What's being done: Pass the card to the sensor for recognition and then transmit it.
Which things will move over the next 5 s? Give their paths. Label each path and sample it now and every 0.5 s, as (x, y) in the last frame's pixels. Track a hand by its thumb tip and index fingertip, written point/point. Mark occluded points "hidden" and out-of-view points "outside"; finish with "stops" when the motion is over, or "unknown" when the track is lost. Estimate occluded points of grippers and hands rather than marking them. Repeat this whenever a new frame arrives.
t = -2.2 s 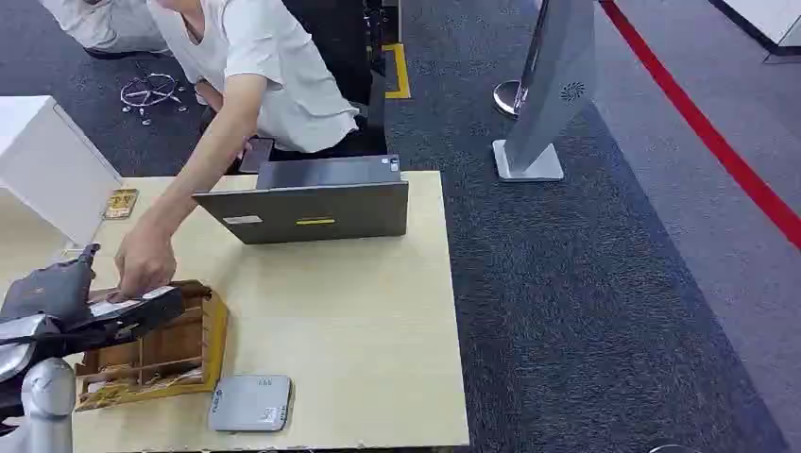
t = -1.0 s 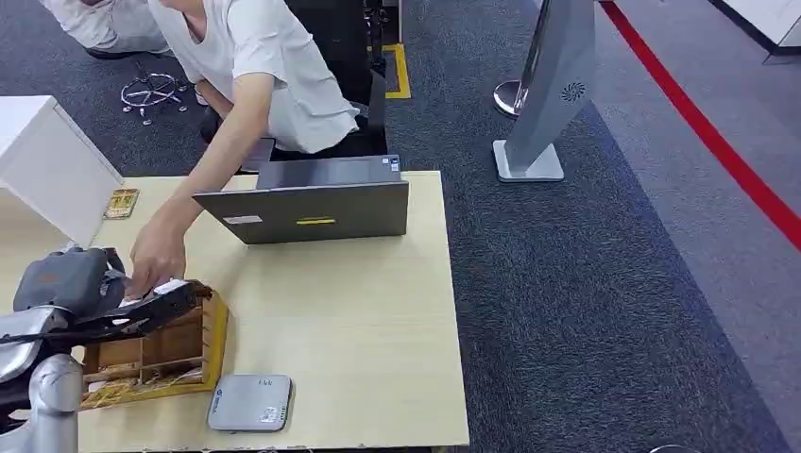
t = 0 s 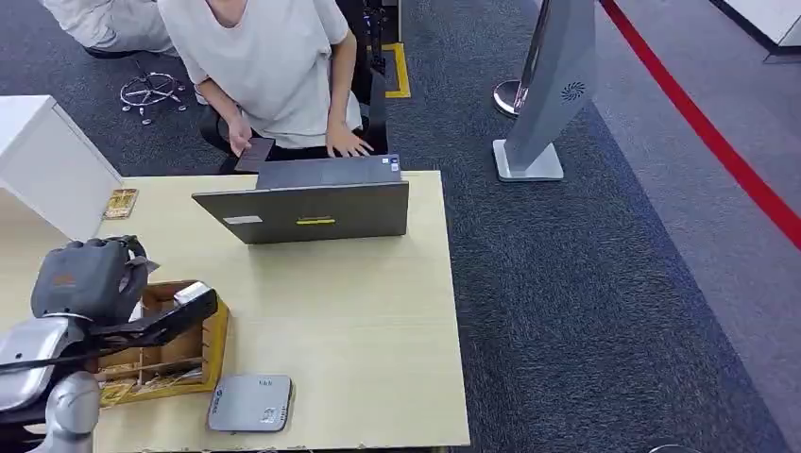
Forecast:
white card: (143, 267) (195, 272) (215, 313) (226, 349) (236, 373) (245, 384) (249, 386) (252, 387) (242, 357) (176, 229) (127, 170)
robot hand: (141, 268)/(141, 258) (201, 276)/(203, 266) (220, 318)/(222, 308) (227, 352)/(229, 341) (235, 374)/(238, 363) (245, 387)/(247, 376) (249, 390)/(251, 378) (252, 390)/(254, 378) (244, 362)/(247, 350) (182, 234)/(181, 223) (122, 187)/(117, 169)
human hand on the right: (330, 155)/(347, 159) (352, 167)/(365, 174) (349, 164)/(364, 171) (350, 166)/(364, 173) (356, 171)/(367, 179) (354, 171)/(366, 179) (353, 171)/(363, 179) (352, 170)/(360, 179) (234, 123)/(231, 141) (189, 135)/(187, 163) (127, 128)/(131, 160)
background person's hand: outside outside outside outside outside outside outside outside (172, 45)/(169, 54) (152, 77)/(146, 89) (138, 71)/(131, 82)

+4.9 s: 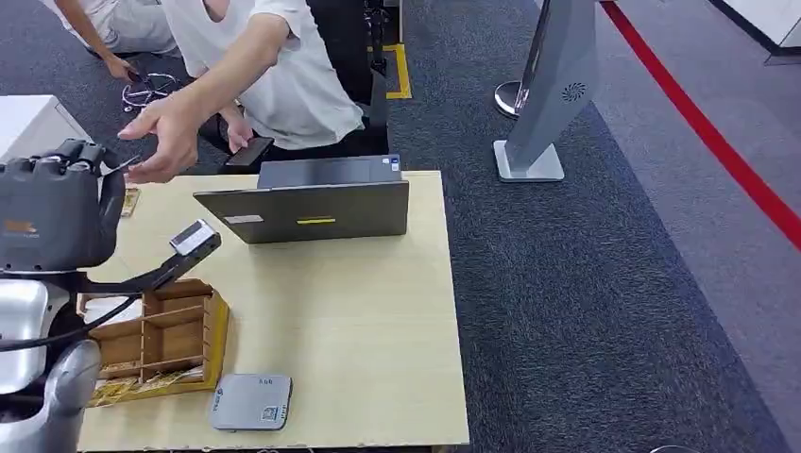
white card: (120, 166) (152, 183) (185, 199) (210, 212) stops
robot hand: (116, 174)/(111, 161) (145, 241)/(139, 200) (174, 308)/(167, 238) (188, 368)/(179, 278) (148, 401)/(127, 322) (107, 433)/(75, 365) (88, 444)/(45, 375) (132, 422)/(95, 345) (165, 416)/(136, 338) (172, 417)/(146, 338) (166, 410)/(140, 334)
human hand on the right: (120, 135)/(126, 171) (155, 98)/(151, 116) (189, 60)/(176, 62) (218, 28)/(197, 16) (227, 18)/(207, 10) (236, 8)/(217, 4) (243, 2)/(224, 0) (231, 2)/(211, 3) (223, 2)/(204, 4) stops
background person's hand: (138, 71)/(131, 83) (137, 69)/(130, 80) (136, 67)/(129, 77) (135, 65)/(128, 75) (137, 63)/(130, 73) (138, 62)/(132, 72) (140, 61)/(134, 72) (145, 60)/(138, 71) stops

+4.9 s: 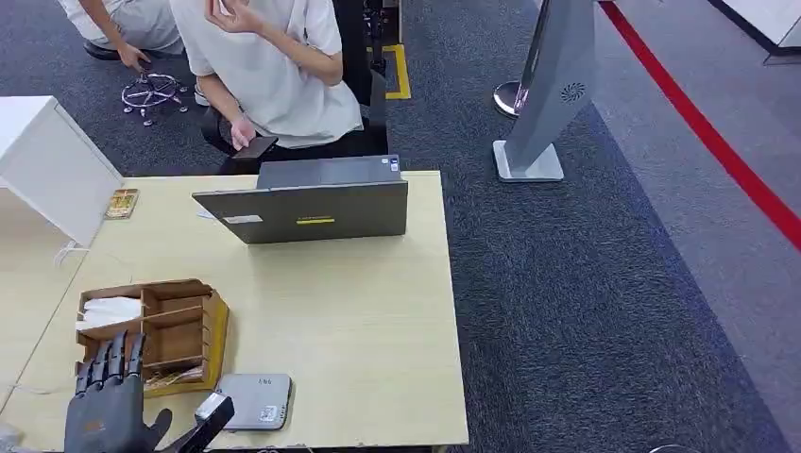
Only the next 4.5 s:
yellow patterned card: (158, 382) (158, 382) (160, 379) (159, 378) (165, 347) (133, 245) (107, 179) (126, 176) (155, 185) (184, 195)
robot hand: (166, 412)/(140, 335) (164, 404)/(139, 328) (153, 385)/(153, 373) (150, 386)/(149, 374) (152, 355)/(151, 340) (114, 255)/(113, 242) (80, 190)/(79, 178) (84, 189)/(68, 151) (96, 200)/(62, 129) (109, 211)/(56, 108)
human hand on the right: (224, 2)/(208, 5) (227, 1)/(206, 1) (224, 2)/(209, 1) (223, 2)/(209, 3) (227, 60)/(215, 53) (191, 146)/(178, 162) (123, 159)/(114, 173) (136, 158)/(128, 171) (169, 159)/(162, 171) (202, 160)/(197, 171)

